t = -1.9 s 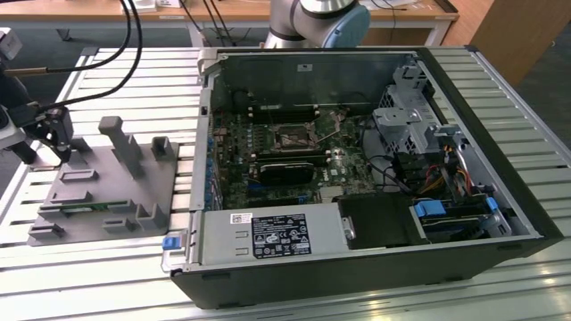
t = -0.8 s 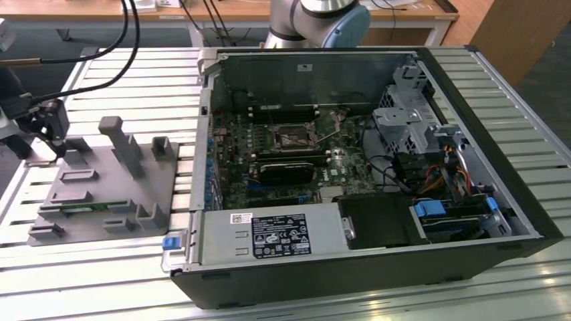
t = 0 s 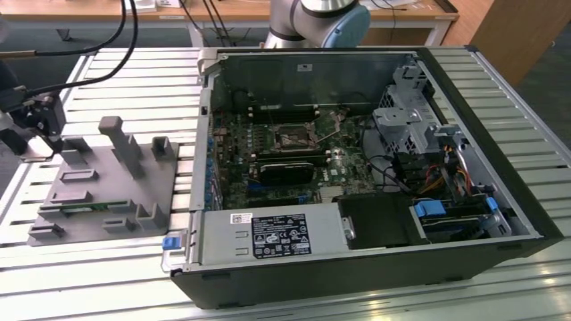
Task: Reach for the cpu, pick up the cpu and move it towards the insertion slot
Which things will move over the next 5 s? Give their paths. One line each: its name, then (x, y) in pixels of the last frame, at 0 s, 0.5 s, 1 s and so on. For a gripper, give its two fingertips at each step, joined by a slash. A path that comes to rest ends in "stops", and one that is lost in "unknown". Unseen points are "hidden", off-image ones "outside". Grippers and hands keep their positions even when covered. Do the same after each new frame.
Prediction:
silver square CPU: (37, 148) (35, 146) (32, 143) (28, 139) (25, 136) (21, 132) (17, 128) (14, 124) (10, 120) (7, 116) (4, 111)
black two-finger gripper: (21, 152)/(59, 150) (18, 149)/(56, 147) (15, 147)/(53, 144) (11, 143)/(50, 141) (7, 140)/(47, 138) (3, 136)/(44, 134) (2, 132)/(41, 130) (1, 128)/(37, 126) (1, 124)/(34, 122) (0, 119)/(31, 118) (0, 114)/(26, 113)

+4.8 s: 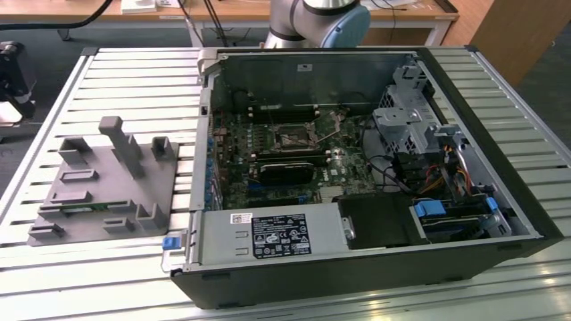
silver square CPU: (4, 113) (3, 108) (1, 103) (0, 99) hidden hidden hidden hidden (0, 73) (4, 73) (8, 72)
black two-finger gripper: (0, 117)/(29, 115) (0, 111)/(23, 109) (0, 105)/(17, 103) (0, 100)/(13, 98) outside outside outside outside (0, 76)/(20, 74) (0, 75)/(25, 74) (0, 75)/(32, 73)

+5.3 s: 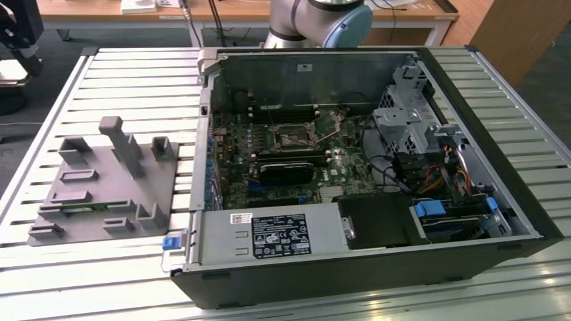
silver square CPU: (11, 72) (17, 72) (24, 72) (30, 72) (37, 71) (43, 71) (50, 71) (56, 71) (63, 71) (69, 71) (76, 70)
black two-finger gripper: (0, 75)/(36, 73) (4, 75)/(42, 73) (8, 74)/(49, 73) (13, 74)/(56, 72) (17, 74)/(62, 72) (23, 74)/(69, 72) (29, 74)/(75, 72) (36, 74)/(81, 72) (42, 73)/(88, 72) (48, 73)/(93, 72) (55, 73)/(99, 72)

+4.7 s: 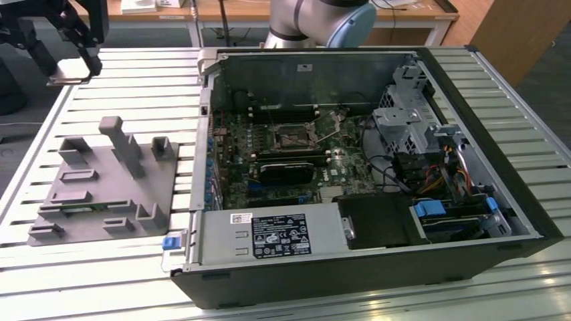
silver square CPU: (71, 70) (79, 70) (86, 69) (94, 69) (102, 69) (113, 69) (124, 69) (135, 69) (146, 68) (156, 68) (166, 67)
black two-finger gripper: (51, 73)/(95, 72) (58, 73)/(102, 72) (65, 73)/(109, 72) (73, 73)/(117, 72) (81, 72)/(125, 72) (92, 72)/(136, 72) (103, 72)/(147, 72) (115, 72)/(158, 72) (126, 72)/(168, 71) (136, 71)/(178, 71) (146, 70)/(188, 69)

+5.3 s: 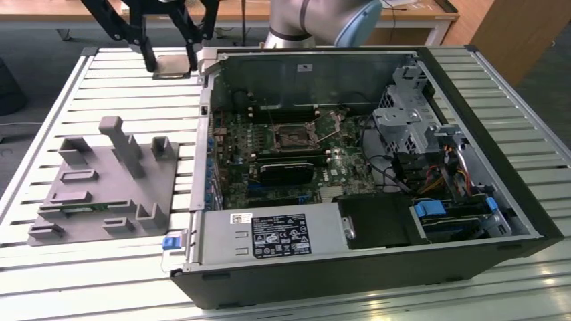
silver square CPU: (172, 66) (181, 64) (190, 61) (199, 58) (209, 53) (219, 50) (230, 47) (242, 46) (255, 45) (266, 44) (275, 43)
black two-finger gripper: (152, 70)/(194, 69) (161, 68)/(203, 67) (170, 66)/(211, 64) (180, 62)/(220, 60) (190, 57)/(229, 56) (201, 53)/(239, 52) (211, 51)/(250, 50) (224, 49)/(262, 49) (236, 49)/(274, 49) (247, 48)/(284, 47) (258, 46)/(294, 46)

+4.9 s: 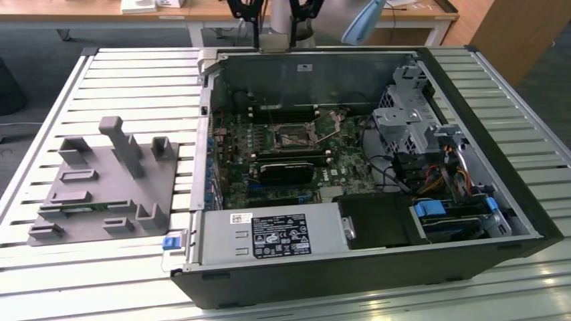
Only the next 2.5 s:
silver square CPU: (274, 44) (280, 40) (286, 36) (294, 33) (300, 32) (306, 31)
black two-finger gripper: (256, 47)/(293, 46) (263, 43)/(298, 43) (269, 40)/(304, 39) (277, 37)/(312, 37) (283, 35)/(318, 35) (289, 35)/(323, 34)

